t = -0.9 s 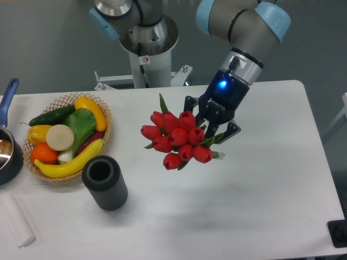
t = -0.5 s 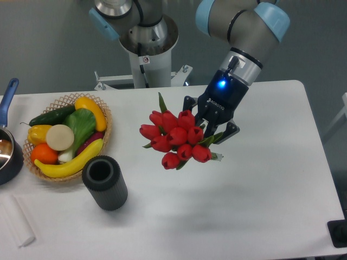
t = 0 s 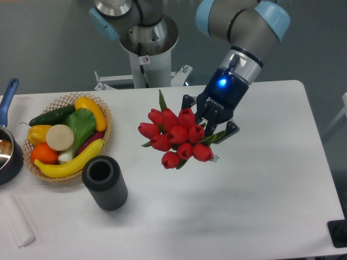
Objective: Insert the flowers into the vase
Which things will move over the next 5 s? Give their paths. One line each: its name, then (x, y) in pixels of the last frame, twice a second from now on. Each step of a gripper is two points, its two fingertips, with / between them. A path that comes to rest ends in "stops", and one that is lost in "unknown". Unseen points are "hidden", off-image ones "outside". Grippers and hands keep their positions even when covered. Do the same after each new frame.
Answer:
red tulip bouquet: (178, 136) (172, 134) (147, 129) (117, 112) (97, 111) (85, 113) (84, 119) (84, 126) (85, 135) (84, 146) (85, 151)
gripper: (194, 154)/(181, 145) (187, 156)/(174, 146) (160, 156)/(148, 144) (125, 139)/(114, 125) (94, 134)/(85, 119) (89, 138)/(80, 122) (87, 143)/(79, 128) (87, 148)/(79, 133) (88, 153)/(81, 139) (88, 164)/(81, 150) (92, 169)/(85, 156)

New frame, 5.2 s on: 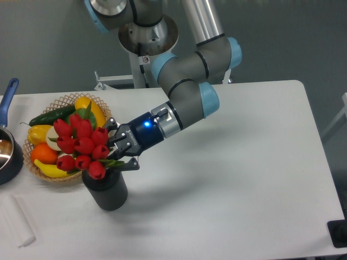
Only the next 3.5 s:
red tulip bouquet: (86, 153) (88, 158) (88, 160) (91, 159) (95, 158) (95, 156) (98, 152) (101, 153)
gripper: (92, 170)/(86, 157) (96, 174)/(89, 161) (95, 175)/(89, 161) (97, 177)/(89, 160) (103, 181)/(89, 153) (110, 182)/(95, 153) (131, 174)/(114, 148) (197, 153)/(173, 135)

